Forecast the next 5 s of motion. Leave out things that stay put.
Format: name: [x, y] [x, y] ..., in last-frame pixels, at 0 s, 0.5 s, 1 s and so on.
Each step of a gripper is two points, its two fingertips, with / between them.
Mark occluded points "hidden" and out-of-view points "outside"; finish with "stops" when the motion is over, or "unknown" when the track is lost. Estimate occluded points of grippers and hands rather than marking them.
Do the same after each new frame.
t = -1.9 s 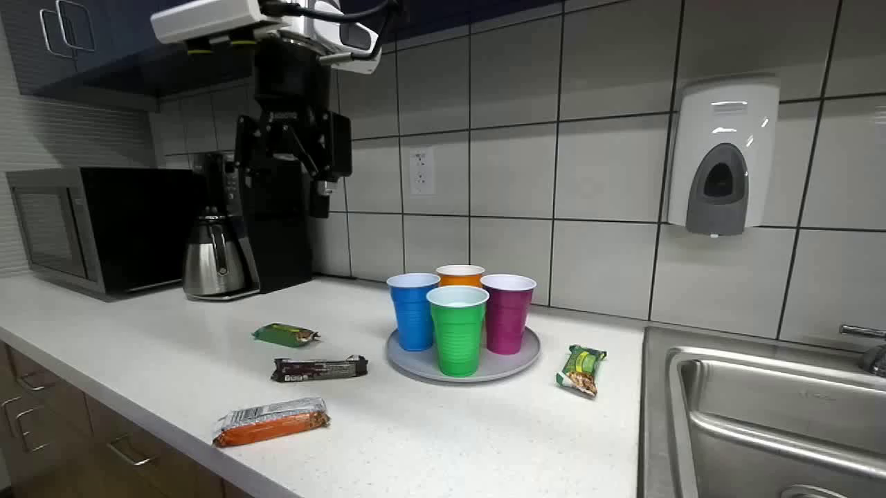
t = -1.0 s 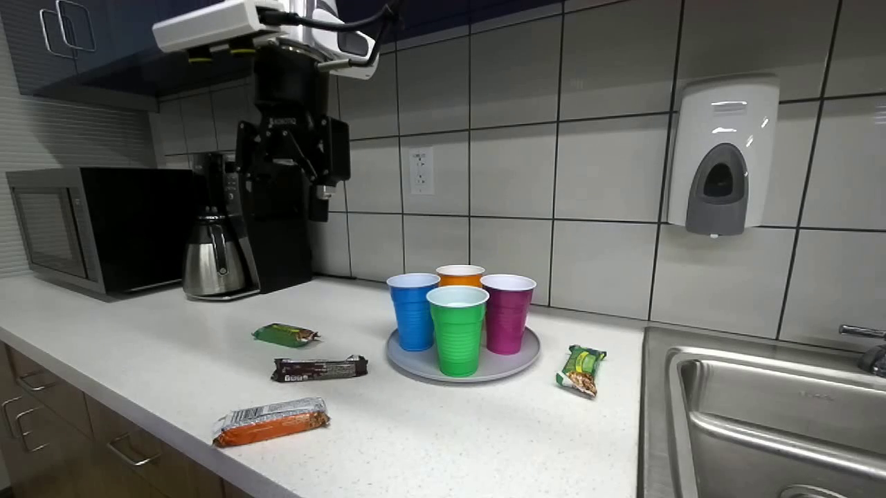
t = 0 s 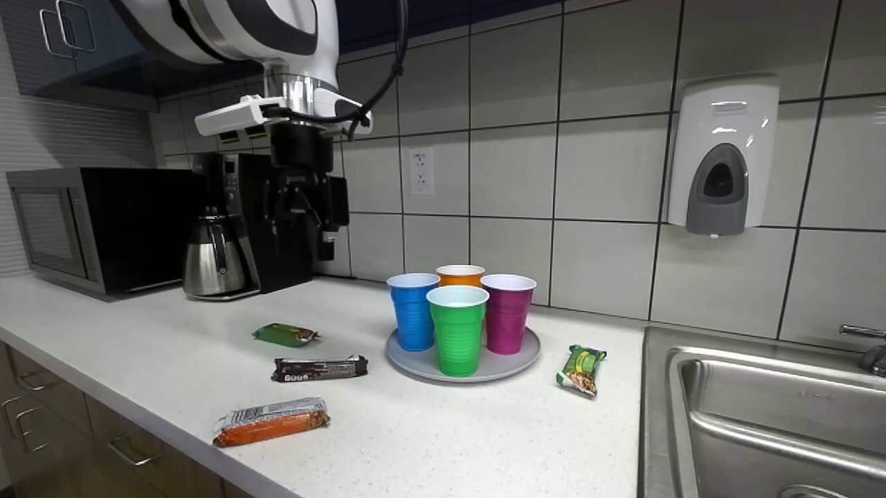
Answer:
gripper: [327, 259]/[286, 253] [351, 262]/[313, 258] [374, 268]/[336, 265] [392, 275]/[355, 271] [400, 276]/[364, 271] [400, 280]/[364, 275] [404, 282]/[369, 277] [407, 287]/[373, 281] [403, 288]/[379, 284] [393, 288]/[389, 288] [390, 280]/[388, 280]

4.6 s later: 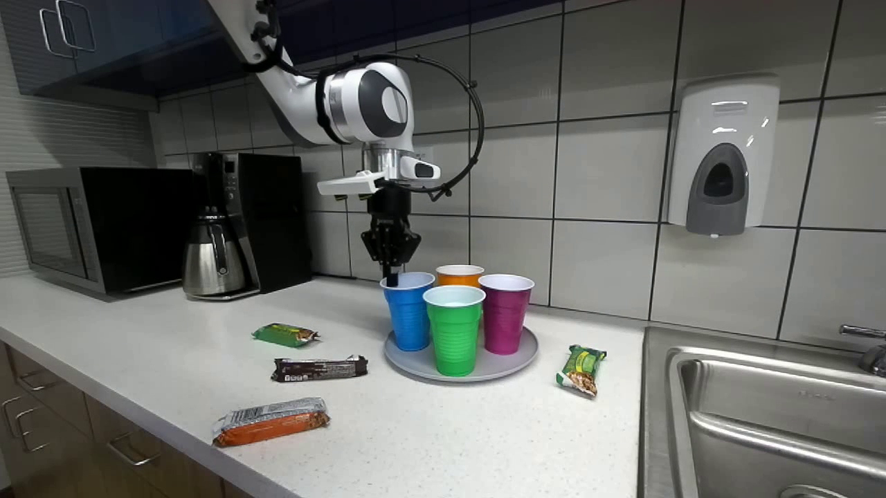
blue plastic cup: [408, 308] [399, 299] [390, 289] [381, 280] [364, 284] [356, 288] [355, 290] [355, 295] stops
gripper: [392, 287]/[390, 286] [389, 278]/[387, 277] [381, 263]/[379, 263] [366, 259]/[364, 258] [348, 263]/[346, 263] [340, 266]/[338, 266] [338, 268]/[337, 268] [341, 269]/[332, 268] [352, 265]/[321, 262] [357, 257]/[320, 254] [371, 253]/[334, 250]

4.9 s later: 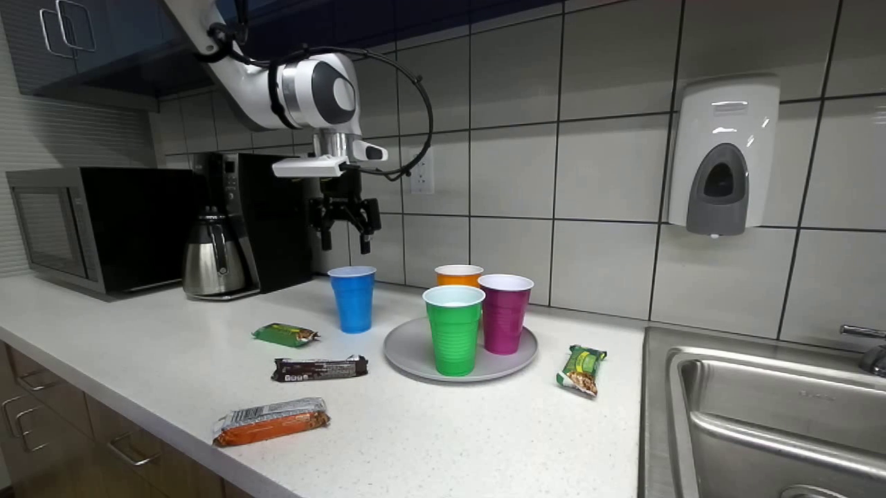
gripper: [366, 253]/[329, 250] [384, 251]/[347, 248] [399, 252]/[362, 249] [412, 252]/[376, 250] [423, 253]/[387, 251] [433, 257]/[397, 255] [441, 261]/[405, 258] [451, 267]/[416, 264] [454, 273]/[419, 269] [449, 275]/[426, 273] [441, 275]/[438, 274]

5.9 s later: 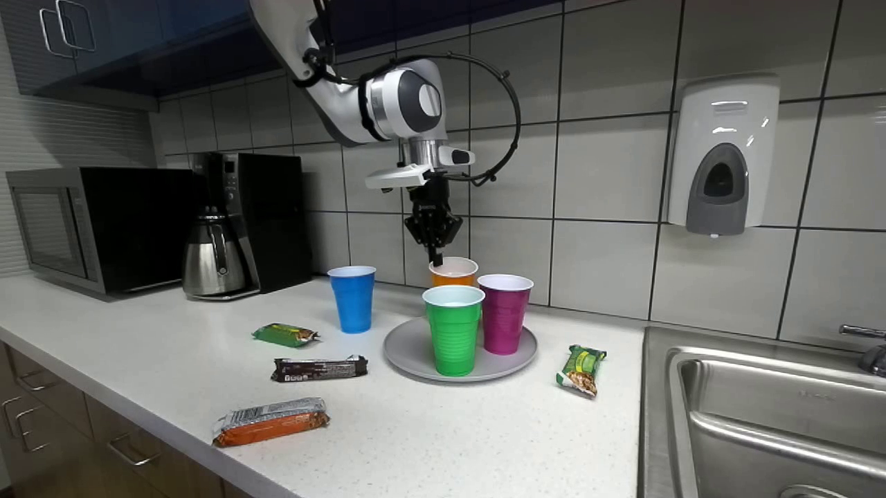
orange plastic cup: [451, 290] [443, 289] [435, 282] [425, 277] [414, 278] [408, 281] [406, 286] [405, 288] stops
gripper: [438, 267]/[437, 266] [429, 266]/[427, 266] [423, 258]/[421, 257] [415, 253]/[413, 253] [402, 253]/[400, 253] [397, 259]/[395, 259] [396, 262]/[394, 262] [396, 264]/[394, 264] [397, 265]/[393, 264] [407, 263]/[383, 262] [412, 259]/[378, 257]

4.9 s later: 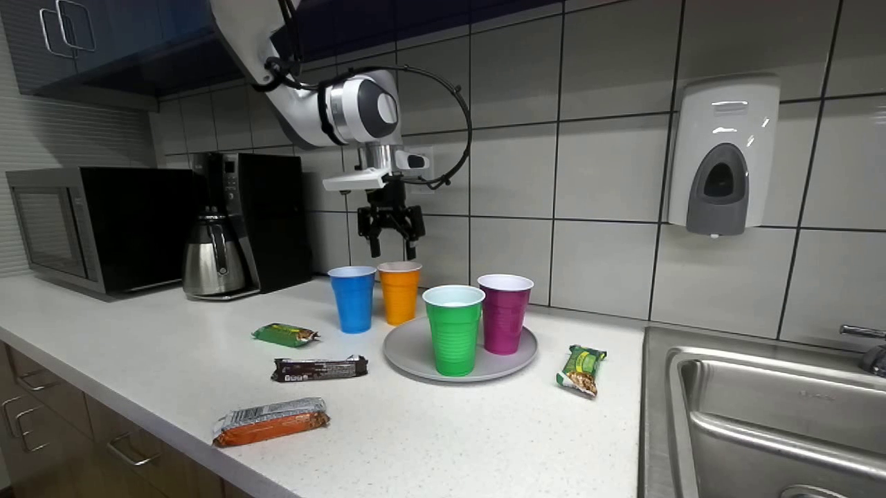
gripper: [412, 259]/[378, 258] [413, 256]/[379, 254] [419, 250]/[385, 249] [423, 247]/[388, 246] [429, 244]/[392, 243] [436, 239]/[397, 238] [445, 242]/[403, 241] [464, 246]/[418, 244] [481, 254]/[431, 250] [478, 258]/[427, 251] [476, 273]/[424, 263]

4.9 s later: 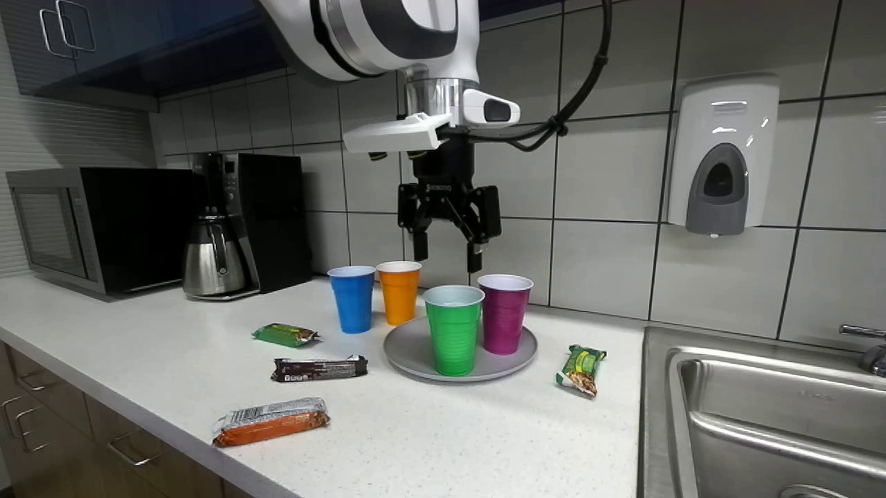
gripper: [475, 271]/[423, 261] [484, 279]/[430, 267] [487, 293]/[431, 278] [489, 303]/[433, 287] [495, 312]/[440, 296] [504, 311]/[450, 296] [505, 317]/[452, 303] [497, 325]/[457, 314] [481, 326]/[472, 323] [474, 320]/[472, 319] [472, 315]/[470, 314]

